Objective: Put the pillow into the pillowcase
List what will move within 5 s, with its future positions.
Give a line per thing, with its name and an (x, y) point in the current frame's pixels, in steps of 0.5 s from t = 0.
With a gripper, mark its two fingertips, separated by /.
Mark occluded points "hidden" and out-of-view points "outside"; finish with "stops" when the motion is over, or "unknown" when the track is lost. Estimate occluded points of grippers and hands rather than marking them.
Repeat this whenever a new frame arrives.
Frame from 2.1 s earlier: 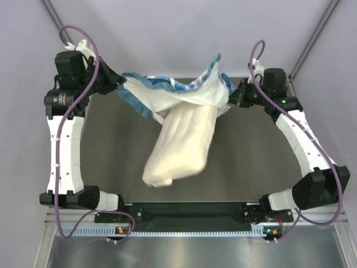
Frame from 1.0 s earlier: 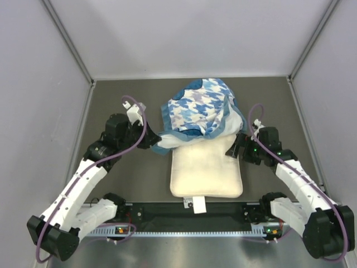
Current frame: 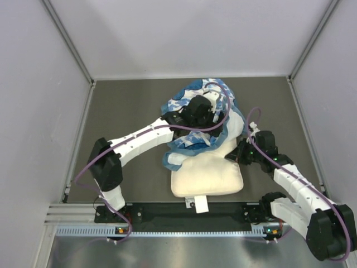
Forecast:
cream pillow: (206, 143) (206, 143) (206, 142) (205, 135) (199, 127) (211, 115) (238, 103) (232, 108) (218, 111) (199, 116) (179, 122)
blue and white patterned pillowcase: (204, 120) (204, 120) (203, 120) (198, 118) (196, 116) (211, 109) (235, 95) (224, 97) (206, 102) (187, 108) (170, 114)
robot's left gripper: (204, 122)/(221, 129) (220, 107)/(236, 111) (232, 118)/(232, 118) (232, 126)/(232, 126) (240, 146)/(240, 146) (245, 153)/(245, 153) (225, 143)/(225, 143) (211, 149)/(211, 149) (192, 143)/(192, 143) (185, 145)/(185, 145) (167, 157)/(167, 157)
robot's right gripper: (226, 157)/(227, 157) (227, 157)/(227, 157) (227, 156)/(227, 157) (223, 133)/(223, 133) (207, 125)/(207, 125) (221, 104)/(221, 105) (238, 96)/(238, 97) (238, 95)/(239, 95) (218, 102)/(218, 102) (190, 107)/(191, 107) (147, 132)/(158, 122)

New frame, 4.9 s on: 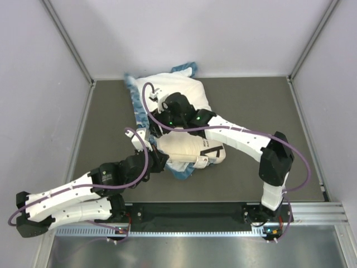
cream pillow: (180, 122) (178, 123) (177, 124) (177, 124) (177, 124) (175, 124) (171, 121) (172, 118) (204, 115) (204, 116) (206, 120)
blue and white patterned pillowcase: (170, 114) (169, 116) (168, 123) (168, 123) (168, 123) (167, 123) (165, 122) (169, 122) (199, 126) (201, 125) (202, 125)
robot's left gripper: (168, 155)/(168, 155) (164, 163)/(169, 163) (150, 145)/(170, 145) (169, 109)/(186, 113) (189, 107)/(201, 114) (191, 106)/(191, 107) (190, 102)/(190, 102) (200, 116)/(200, 116) (211, 127)/(211, 127) (208, 134)/(208, 134) (193, 129)/(205, 136)
robot's right gripper: (149, 131)/(158, 124) (169, 137)/(182, 125) (192, 154)/(208, 148) (207, 155)/(224, 157) (216, 154)/(228, 163) (209, 154)/(220, 162) (202, 146)/(203, 147) (199, 143)/(199, 143) (211, 127)/(212, 127) (216, 142)/(225, 145) (223, 153)/(236, 156)

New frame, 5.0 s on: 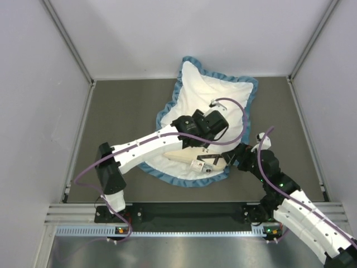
cream pillow: (206, 121) (206, 121) (207, 121) (207, 121) (217, 109) (231, 108) (233, 114) (233, 114) (233, 114) (236, 111) (242, 110)
blue and white patterned pillowcase: (202, 125) (202, 125) (202, 125) (203, 125) (211, 118) (222, 116) (226, 119) (227, 120) (228, 120) stops
robot's left gripper: (191, 129)/(203, 137) (160, 149)/(171, 152) (175, 165)/(185, 166) (179, 161)/(188, 161) (190, 137)/(200, 137) (179, 131)/(189, 130) (159, 139)/(174, 136) (167, 155)/(181, 150) (178, 148)/(178, 148) (167, 148)/(167, 148) (154, 164)/(162, 163)
robot's right gripper: (223, 153)/(236, 157) (211, 144)/(227, 140) (197, 142)/(210, 134) (201, 132)/(201, 132) (204, 127)/(204, 127) (204, 136)/(204, 136) (192, 139)/(208, 127) (189, 141)/(203, 129) (198, 136)/(201, 133) (212, 124)/(212, 124) (222, 124)/(223, 124)

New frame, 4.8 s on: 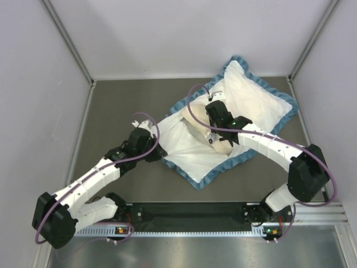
cream pillow: (240, 109) (244, 110) (244, 110) (244, 110) (239, 114) (232, 120) (227, 125) (223, 126) (222, 126) (226, 123) (229, 120)
blue and white patterned pillowcase: (227, 122) (232, 124) (231, 124) (230, 125) (228, 127) (220, 132) (212, 136) (209, 137) (210, 135) (214, 130) (218, 126)
robot's left gripper: (165, 154)/(165, 154) (161, 154)/(172, 154) (189, 147)/(203, 149) (196, 143)/(196, 143) (182, 136)/(182, 136) (171, 131)/(171, 131) (164, 125)/(164, 125) (165, 124)/(165, 124) (169, 135)/(169, 135) (184, 145)/(184, 145) (188, 141)/(188, 141)
robot's right gripper: (218, 123)/(218, 123) (223, 127)/(223, 127) (222, 128)/(222, 128) (222, 129)/(222, 129) (211, 138)/(211, 138) (201, 145)/(201, 145) (193, 146)/(193, 146) (189, 152)/(189, 152) (179, 140)/(179, 140) (177, 134)/(177, 134) (180, 127)/(180, 127)

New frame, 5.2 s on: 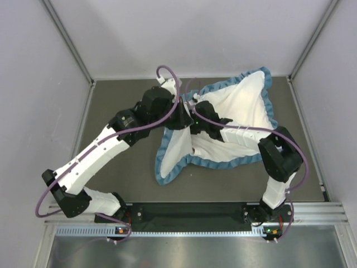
cream pillow: (230, 119) (223, 125) (218, 128) (218, 128) (217, 128) (218, 128) (218, 126) (238, 159) (233, 158) (217, 141) (211, 143)
blue and white patterned pillowcase: (220, 124) (212, 132) (207, 137) (207, 137) (205, 137) (206, 136) (205, 134) (229, 161) (224, 159) (210, 141) (208, 145)
robot's left gripper: (193, 122)/(193, 122) (176, 126)/(188, 126) (159, 155)/(175, 156) (158, 169)/(173, 169) (160, 176)/(177, 179) (170, 182)/(185, 194) (178, 181)/(178, 181) (188, 150)/(188, 150) (160, 117)/(160, 117) (151, 92)/(152, 92) (133, 90)/(150, 90)
robot's right gripper: (179, 129)/(180, 129) (197, 119)/(211, 121) (270, 130)/(282, 145) (260, 140)/(267, 155) (260, 142)/(260, 142) (264, 134)/(264, 134) (266, 134)/(266, 134) (294, 107)/(294, 107) (284, 108)/(284, 108) (264, 73)/(274, 84) (266, 67)/(278, 78)

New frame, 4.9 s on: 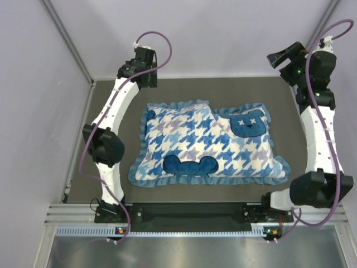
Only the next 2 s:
robot's left gripper: (133, 84)/(149, 84) (137, 123)/(152, 120) (142, 130)/(155, 125) (141, 129)/(155, 124) (130, 126)/(145, 120)
robot's right gripper: (268, 57)/(280, 69) (256, 110)/(269, 121) (258, 120)/(264, 129) (279, 111)/(284, 123) (277, 97)/(291, 109)

